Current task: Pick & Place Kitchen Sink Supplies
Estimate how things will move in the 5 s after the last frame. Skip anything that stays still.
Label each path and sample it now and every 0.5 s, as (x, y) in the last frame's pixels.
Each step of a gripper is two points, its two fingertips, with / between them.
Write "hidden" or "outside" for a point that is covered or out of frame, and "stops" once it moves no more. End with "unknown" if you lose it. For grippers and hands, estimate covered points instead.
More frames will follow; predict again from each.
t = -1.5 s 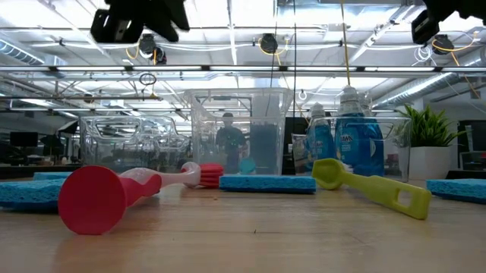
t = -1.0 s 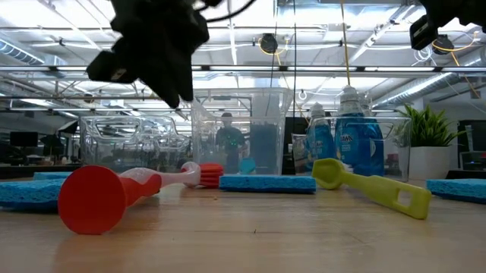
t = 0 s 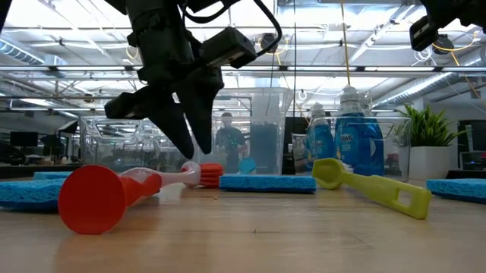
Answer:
red and white dish brush: (143, 187) (143, 187) (143, 187) (133, 187) (133, 186) (134, 186) (136, 186) (156, 108) (207, 29) hidden hidden
blue sponge: (267, 184) (267, 184) (267, 184) (276, 184) stops
robot's left gripper: (194, 155)/(208, 149) (173, 176)/(210, 166) (169, 197)/(198, 190) (182, 196)/(191, 194) (181, 196)/(194, 193) (183, 196)/(195, 193) (186, 195)/(192, 194) (199, 149)/(206, 146) (224, 31)/(229, 25) outside outside

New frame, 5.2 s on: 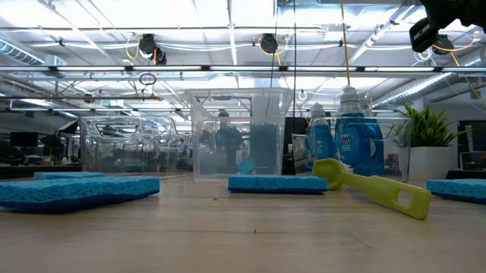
red and white dish brush: hidden hidden (234, 2) (238, 44) (247, 89) (242, 93) (236, 94) (230, 96) (233, 124) (235, 141) (236, 148)
tall clear plastic bin: (238, 133) (238, 133) (238, 133) (238, 133) (238, 133) (238, 133) (235, 133) (232, 132) (227, 131) stops
robot's left gripper: outside outside (238, 1)/outside (242, 46)/(245, 43) (252, 87)/(255, 85) (250, 91)/(253, 88) (246, 94)/(249, 92) (247, 94)/(249, 91) (252, 124)/(254, 122) (252, 137)/(254, 135) (248, 137)/(259, 130)

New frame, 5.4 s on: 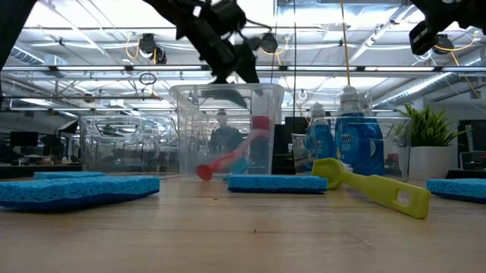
robot's left gripper: (247, 105)/(261, 92) (250, 47)/(260, 28) (239, 22)/outside (132, 51)/(147, 41) (62, 38)/(75, 33) outside/(4, 2) outside outside outside outside outside
robot's right gripper: outside outside outside outside outside outside outside outside outside/(406, 2) stops

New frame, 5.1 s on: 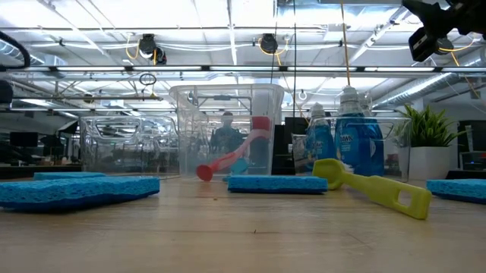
dark gray dish brush: hidden hidden hidden hidden hidden (49, 50) (46, 26) (42, 2) (149, 4) (196, 13) (231, 44)
robot's left gripper: outside outside outside outside outside (44, 60)/(47, 52) outside outside (171, 1)/outside (202, 5)/outside (240, 32)/(242, 28)

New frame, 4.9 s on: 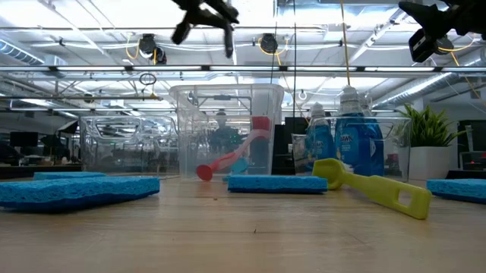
dark gray dish brush: (229, 35) (241, 80) (220, 102) (221, 125) (224, 148) (227, 153) stops
robot's left gripper: (234, 27)/(237, 23) (249, 72)/(252, 69) (235, 95)/(238, 93) (239, 118)/(242, 116) (235, 129)/(241, 127) (233, 122)/(244, 116) (230, 68)/(241, 57) (228, 38)/(240, 18) (179, 41)/(196, 25) (151, 42)/(169, 28) (145, 42)/(160, 30)
robot's right gripper: outside/(402, 3) outside/(402, 3) outside/(402, 4) outside/(402, 4) outside/(402, 4) outside/(402, 4) outside/(402, 4) outside/(402, 4) outside/(402, 3) outside/(402, 3) outside

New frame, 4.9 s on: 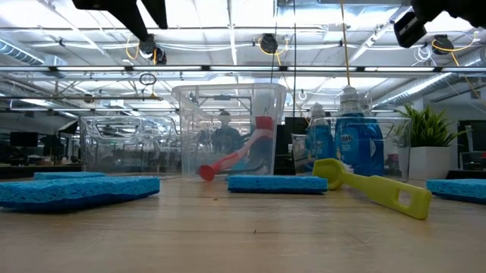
robot's left gripper: (148, 42)/(164, 29) (135, 23)/(146, 9) (115, 58)/(118, 41) (100, 78)/(100, 62) (99, 81)/(98, 67) (99, 82)/(98, 68) (99, 82)/(98, 68) (99, 82)/(97, 68) (94, 90)/(92, 78) stops
robot's right gripper: outside outside outside outside outside (372, 34)/(378, 51) (370, 74)/(380, 87) (347, 94)/(369, 116) (344, 115)/(367, 133) (336, 146)/(360, 161) (343, 187)/(368, 198)

